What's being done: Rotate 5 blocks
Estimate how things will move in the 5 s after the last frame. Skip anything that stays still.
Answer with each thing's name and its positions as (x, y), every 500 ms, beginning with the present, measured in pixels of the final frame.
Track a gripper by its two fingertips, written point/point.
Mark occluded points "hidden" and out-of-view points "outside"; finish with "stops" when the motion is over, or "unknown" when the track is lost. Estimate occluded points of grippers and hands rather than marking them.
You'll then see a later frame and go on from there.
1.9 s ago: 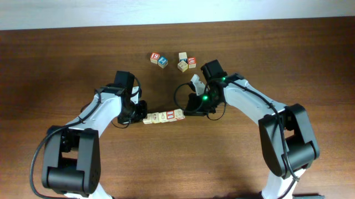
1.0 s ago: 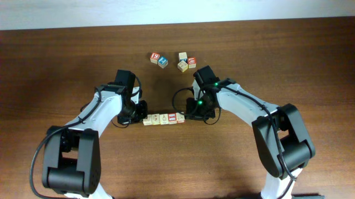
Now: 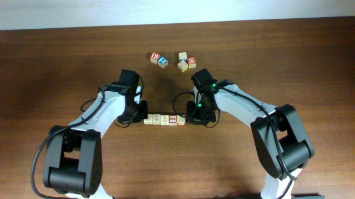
cream wooden picture block: (148, 119) (148, 119) (148, 119) (149, 118) (150, 118) (150, 118) (150, 118) (149, 118) (147, 117) (143, 117) (140, 117)
wooden block with yellow side: (156, 119) (156, 119) (157, 119) (158, 119) (158, 119) (159, 119) (159, 119) (157, 118) (155, 117) (150, 117) (148, 117)
cream wooden picture block: (165, 120) (165, 120) (165, 120) (166, 120) (167, 120) (167, 120) (167, 120) (166, 120) (163, 118) (158, 117) (155, 117)
red letter I block: (173, 120) (173, 120) (173, 120) (174, 121) (175, 121) (175, 121) (175, 121) (173, 120) (171, 117) (166, 117) (163, 117)
wooden block with red side: (181, 120) (181, 120) (181, 120) (183, 121) (183, 121) (183, 121) (183, 121) (182, 120) (180, 117) (175, 117) (171, 117)
robot's right gripper: (188, 122)/(192, 123) (195, 118)/(196, 119) (195, 119)/(195, 119) (194, 122)/(194, 122) (194, 123)/(194, 123) (189, 122)/(190, 122) (188, 123)/(188, 123) (187, 122)/(187, 122) (184, 119)/(185, 119) (178, 120)/(178, 120) (177, 119)/(177, 119)

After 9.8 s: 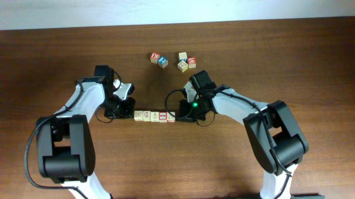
cream wooden picture block: (138, 116) (136, 111) (133, 107) (132, 104) stops
wooden block with yellow side: (146, 116) (144, 113) (142, 111) stops
cream wooden picture block: (155, 117) (152, 115) (150, 114) stops
wooden block with red side: (171, 117) (169, 120) (168, 123) stops
robot's left gripper: (134, 117)/(134, 117) (134, 118)/(134, 118) (128, 117)/(134, 116) (125, 103)/(129, 102) (112, 84)/(140, 88) (112, 84)/(139, 88) (112, 84)/(139, 88) (112, 84)/(139, 88) (108, 81)/(136, 86) (95, 88)/(116, 85) (98, 91)/(118, 88)
robot's right gripper: (175, 120)/(175, 120) (174, 120)/(175, 120) (172, 121)/(181, 123) (185, 103)/(195, 104) (208, 79)/(236, 75) (209, 79)/(237, 75) (209, 79)/(237, 75) (209, 79)/(237, 75) (190, 103)/(213, 100) (174, 120)/(174, 120) (173, 130)/(173, 130)

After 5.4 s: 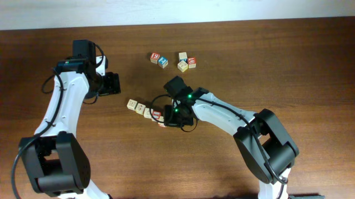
cream wooden picture block: (132, 104) (132, 104) (132, 104) (132, 104) (132, 104) (132, 104) (132, 104) (140, 108) (148, 112) (152, 113) (153, 114)
wooden block with yellow side: (140, 109) (140, 109) (140, 108) (140, 109) (140, 109) (140, 109) (140, 109) (148, 111) (157, 113) (161, 114) (161, 115)
cream wooden picture block: (148, 113) (148, 113) (148, 113) (148, 113) (148, 113) (148, 113) (148, 113) (156, 114) (165, 116) (169, 117) (168, 119)
red letter I block: (156, 116) (156, 116) (155, 116) (155, 116) (155, 116) (155, 116) (155, 116) (163, 117) (172, 119) (176, 119) (177, 122)
wooden block with red side: (163, 122) hidden hidden hidden hidden (163, 117) (163, 117) (172, 118) (181, 119) (185, 119) (184, 120)
robot's left gripper: (99, 92)/(118, 88) (99, 92)/(119, 88) (98, 92)/(119, 88) (98, 92)/(119, 88) (101, 92)/(117, 89) (116, 96)/(119, 96) (128, 102)/(128, 102) (140, 111)/(141, 111) (146, 118)/(146, 118) (142, 114)/(142, 114) (142, 112)/(142, 112)
robot's right gripper: (168, 124)/(168, 124) (166, 122)/(166, 122) (159, 130)/(159, 130) (160, 125)/(160, 125) (164, 121)/(164, 121) (176, 118)/(176, 118) (177, 121)/(177, 121) (181, 120)/(181, 120) (194, 122)/(195, 122) (190, 129)/(191, 129) (190, 120)/(190, 120)

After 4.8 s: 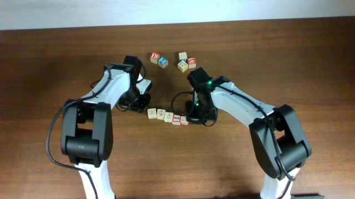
wooden block with yellow side: (161, 114) (161, 118) (164, 120) (165, 120) (162, 118) stops
cream wooden picture block: (169, 117) (168, 124) (171, 125) (171, 125) (169, 123) (169, 122) (169, 122) (169, 122) (170, 119) stops
red letter I block: (176, 119) (177, 126) (180, 128) hidden hidden hidden hidden hidden hidden hidden hidden
robot's left gripper: (141, 111)/(141, 111) (150, 115)/(150, 115) (138, 112)/(138, 112) (114, 92)/(121, 92) (114, 93)/(121, 92) (116, 93)/(122, 92) (118, 94)/(123, 94) (144, 111)/(146, 111) (149, 116)/(149, 116) stops
robot's right gripper: (191, 122)/(191, 122) (188, 117)/(189, 117) (192, 114)/(192, 114) (186, 139)/(186, 139) (178, 130)/(179, 130) (170, 119)/(170, 119) (167, 134)/(167, 134) (170, 130)/(170, 130) (170, 126)/(170, 126) (171, 125)/(171, 125) (203, 115)/(203, 115)

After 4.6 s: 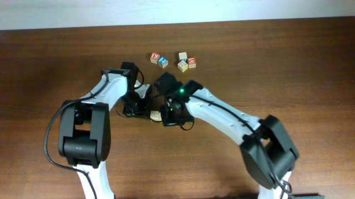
robot's left gripper: (149, 118)/(149, 118) (149, 117)/(149, 117) (150, 117)/(150, 117) (151, 113)/(152, 113) (138, 107)/(143, 106) (138, 106)/(143, 105) (138, 106)/(143, 105) (138, 106)/(143, 105) (138, 106)/(143, 105) (136, 106)/(141, 105) (120, 82)/(132, 82)
robot's right gripper: (172, 122)/(172, 122) (201, 114)/(201, 114) (194, 117)/(194, 117) (199, 117)/(199, 117) (196, 98)/(197, 98) (190, 107)/(191, 107) (190, 110)/(190, 110) (190, 111)/(191, 111) (190, 112)/(190, 112) (192, 99)/(197, 99) (210, 85)/(227, 84)

